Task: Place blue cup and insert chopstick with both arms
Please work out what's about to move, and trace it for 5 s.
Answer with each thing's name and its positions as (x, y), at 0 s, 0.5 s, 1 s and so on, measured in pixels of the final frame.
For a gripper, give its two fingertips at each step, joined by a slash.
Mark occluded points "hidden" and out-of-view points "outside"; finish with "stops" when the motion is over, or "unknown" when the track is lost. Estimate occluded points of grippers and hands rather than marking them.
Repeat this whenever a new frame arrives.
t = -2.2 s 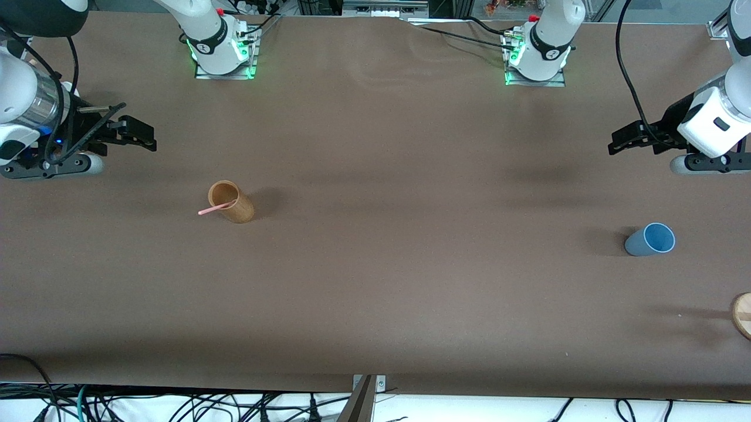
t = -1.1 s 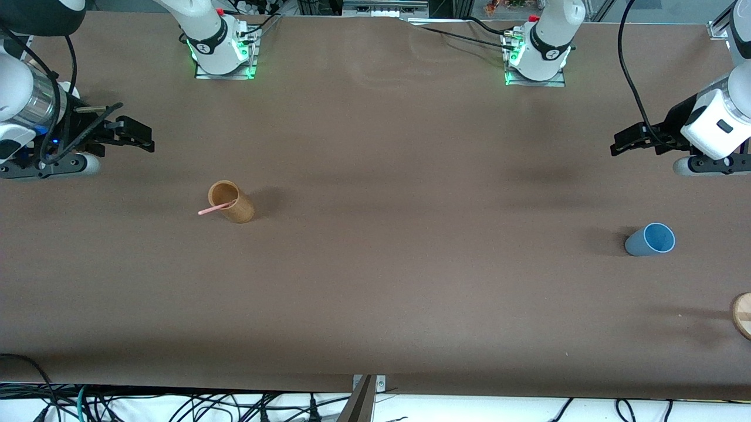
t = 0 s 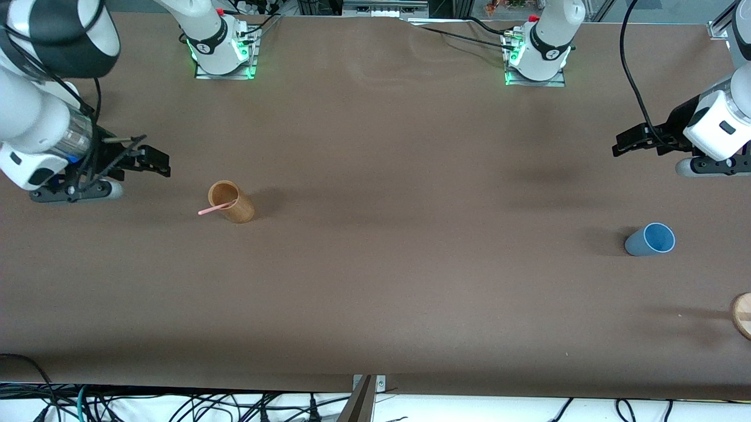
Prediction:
pink chopstick: (217, 207) (217, 207) (217, 207) (217, 207) (217, 202) (213, 190) (195, 160) (192, 150) stops
robot's left gripper: (615, 151)/(656, 150) (615, 151)/(656, 150) (613, 153)/(654, 152) (606, 160)/(647, 159) (610, 190)/(653, 192) (622, 232)/(661, 237) (631, 239)/(669, 244) (624, 236)/(659, 241) (622, 231)/(657, 236) (618, 233)/(641, 235) (631, 233)/(633, 234)
robot's right gripper: (126, 178)/(168, 175) (161, 202)/(198, 200) (179, 209)/(214, 208) (191, 210)/(219, 211) (205, 211)/(212, 211) (198, 201)/(202, 201) (176, 169)/(180, 169) (174, 162)/(178, 162) (174, 160)/(178, 160) stops

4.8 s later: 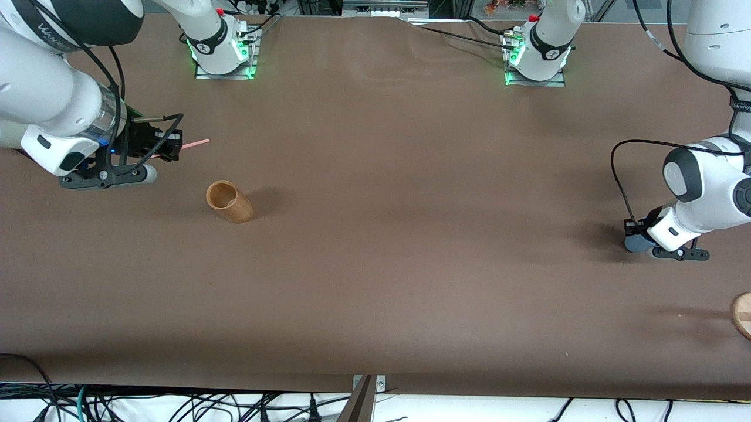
blue cup: (643, 239) (635, 237) (543, 233) hidden hidden hidden hidden hidden (384, 207) stops
pink chopstick: (189, 145) (190, 146) (191, 148) (194, 148) (201, 150) (213, 156) (227, 156) (240, 157) (269, 170) (338, 199) (371, 198)
robot's left gripper: (627, 233)/(634, 233) (626, 235)/(628, 235) (531, 231)/(533, 231) (431, 203)/(433, 202) (381, 206)/(383, 206) (370, 211)/(372, 210) (366, 213)/(375, 211) (353, 212)/(381, 200) (394, 216)/(427, 205) (504, 234)/(540, 232) (582, 232)/(622, 239)
robot's right gripper: (171, 157)/(175, 156) (172, 158)/(177, 158) (174, 160)/(178, 159) (175, 161)/(179, 160) (184, 162)/(188, 162) (195, 168)/(199, 167) (215, 167)/(220, 167) (227, 165)/(231, 165) (251, 179)/(254, 180) (326, 204)/(329, 206) (357, 198)/(361, 200)

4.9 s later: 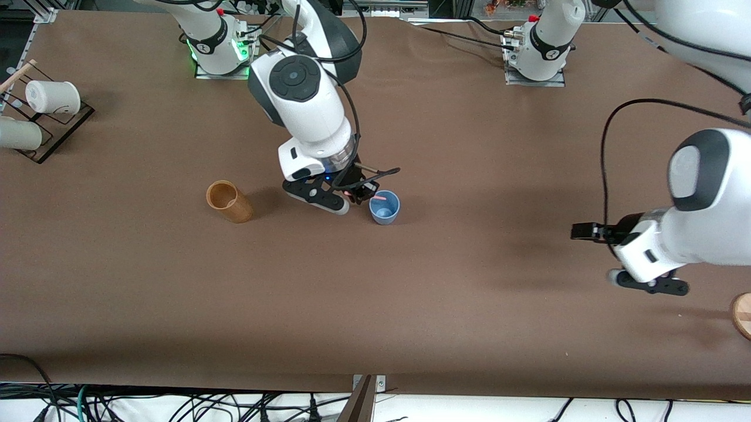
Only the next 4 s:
pink chopstick: (370, 197) (375, 206) (376, 212) stops
robot's left gripper: (573, 233)/(612, 240) (643, 206)/(690, 212) (652, 145)/(698, 151) (648, 134)/(699, 144) (644, 134)/(694, 145) (639, 131)/(689, 139) (641, 130)/(689, 135) (636, 135)/(682, 140) (636, 136)/(683, 141)
robot's right gripper: (355, 200)/(358, 201) (363, 198)/(366, 199) (365, 200)/(370, 202) (351, 192)/(378, 205) (291, 178)/(331, 188) (195, 172)/(242, 174) (155, 175)/(203, 175) (106, 146)/(153, 146) (102, 125)/(149, 123)

